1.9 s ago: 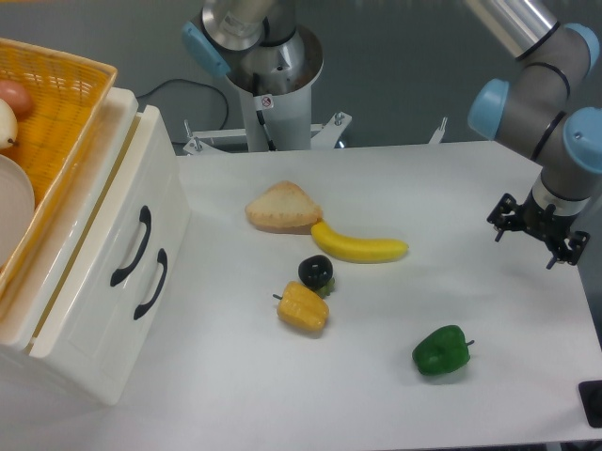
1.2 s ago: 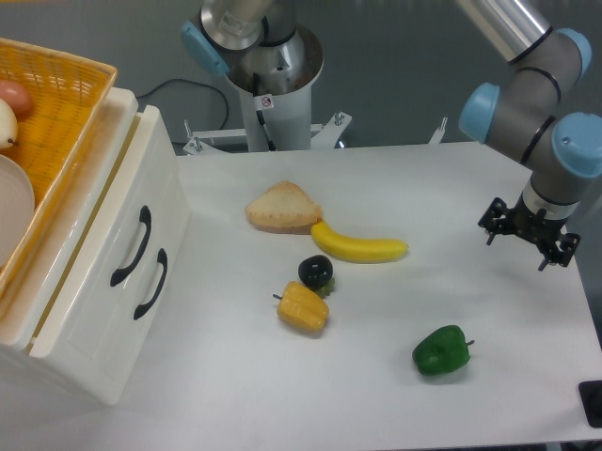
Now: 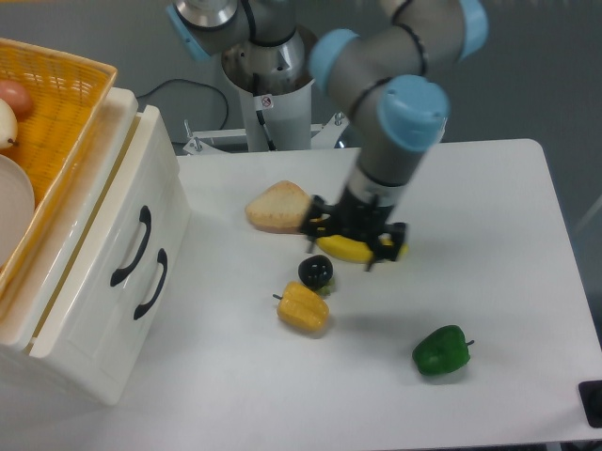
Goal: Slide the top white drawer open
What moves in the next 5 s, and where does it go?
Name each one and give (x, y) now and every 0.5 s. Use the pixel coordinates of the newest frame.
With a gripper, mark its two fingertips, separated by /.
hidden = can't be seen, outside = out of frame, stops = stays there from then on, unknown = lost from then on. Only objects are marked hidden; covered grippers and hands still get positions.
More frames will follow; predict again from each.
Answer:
gripper: (365, 267)/(311, 250) (285, 257)/(231, 238) (230, 250)/(177, 227) (214, 252)/(162, 227) (204, 255)/(152, 230) (193, 256)/(141, 231) (187, 260)/(138, 235) (182, 260)/(138, 238) (176, 262)/(139, 243) (170, 259)/(143, 246) (166, 258)/(145, 247)

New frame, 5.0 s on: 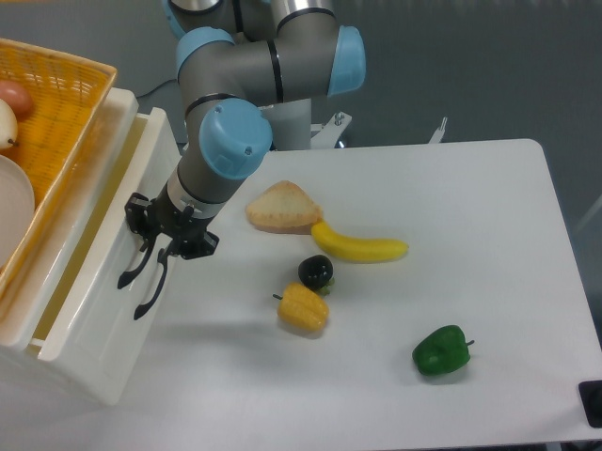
top white drawer: (64, 235) (67, 235) (71, 237) (77, 239) (90, 242) (99, 245) (110, 247) (126, 250) (142, 253) (155, 256) (158, 257)
white drawer cabinet: (64, 246) (64, 246) (64, 246) (66, 246) (77, 250) stops
yellow wicker basket: (36, 146) (36, 146) (36, 146) (38, 147) (50, 152) stops
gripper: (166, 258)/(145, 247) (161, 255)/(150, 249) (163, 255)/(154, 250) (169, 256)/(160, 251) (184, 260)/(175, 256) (193, 264)/(184, 259) (204, 266)/(195, 262) (222, 268)/(212, 264) (241, 270)/(231, 266) (254, 274)/(244, 270) (268, 275)/(258, 272)

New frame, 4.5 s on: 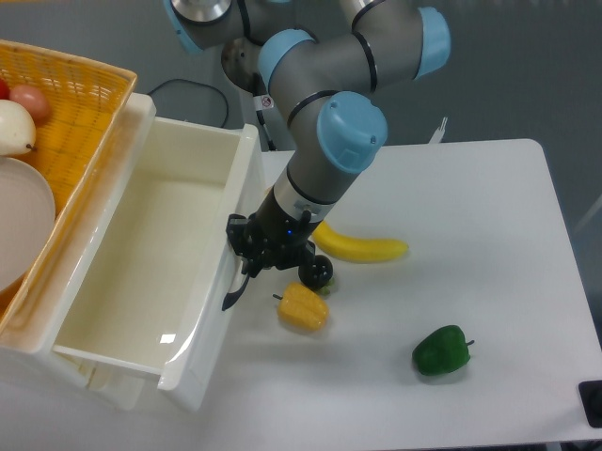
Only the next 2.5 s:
gripper: (254, 274)/(244, 270) (268, 275)/(258, 272) (276, 279)/(252, 271) (281, 281)/(250, 272) (300, 286)/(257, 273) (353, 296)/(295, 282)

